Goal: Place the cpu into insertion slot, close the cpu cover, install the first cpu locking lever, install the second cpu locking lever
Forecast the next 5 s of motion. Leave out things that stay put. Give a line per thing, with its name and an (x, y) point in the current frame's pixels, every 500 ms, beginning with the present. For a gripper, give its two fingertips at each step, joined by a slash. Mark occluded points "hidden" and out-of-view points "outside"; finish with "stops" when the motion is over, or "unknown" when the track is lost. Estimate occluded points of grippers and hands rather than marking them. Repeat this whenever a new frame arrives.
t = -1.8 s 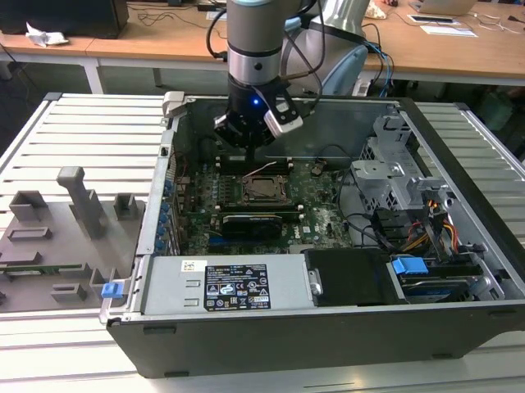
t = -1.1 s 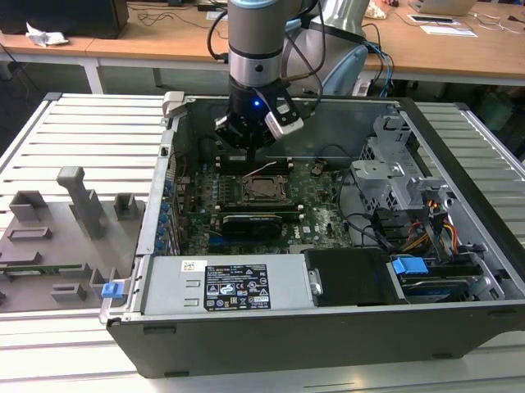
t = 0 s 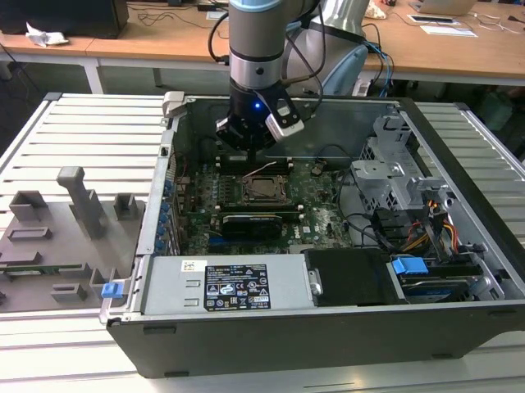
gripper: (251, 164)/(251, 164) (252, 164)/(251, 164) (253, 165)/(253, 165) (256, 165)/(255, 165) (260, 167)/(259, 167) (260, 168)/(260, 168) (261, 168)/(260, 168) (261, 169)/(260, 169) (261, 170)/(261, 170) (264, 171)/(263, 171) (266, 172)/(265, 172)

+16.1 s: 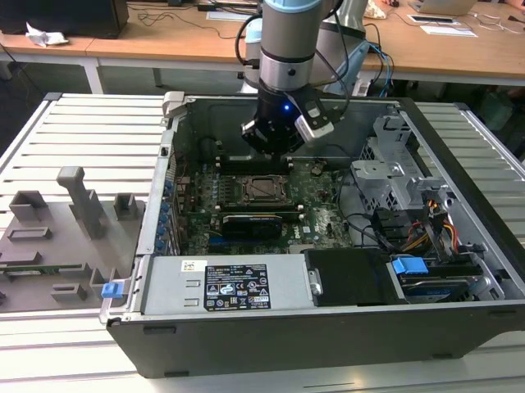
gripper: (274, 168)/(274, 168) (274, 171)/(274, 171) (275, 176)/(274, 176) (275, 179)/(275, 179) (275, 181)/(275, 181) (276, 182)/(275, 182) (276, 186)/(276, 186) stops

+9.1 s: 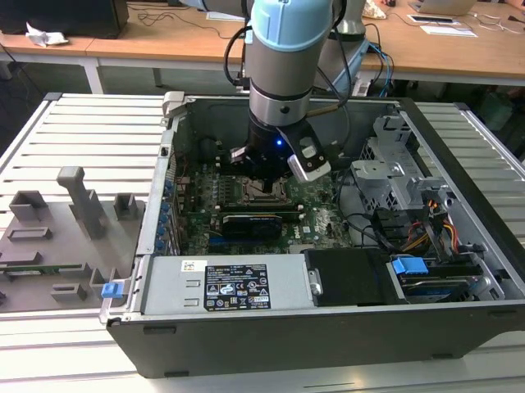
gripper: (266, 191)/(266, 191) (262, 193)/(262, 193) (258, 194)/(258, 194) (256, 196)/(256, 196) (255, 199)/(254, 199) (254, 198)/(253, 198) (251, 199)/(251, 199) (249, 200)/(249, 200) (246, 200)/(246, 200) stops

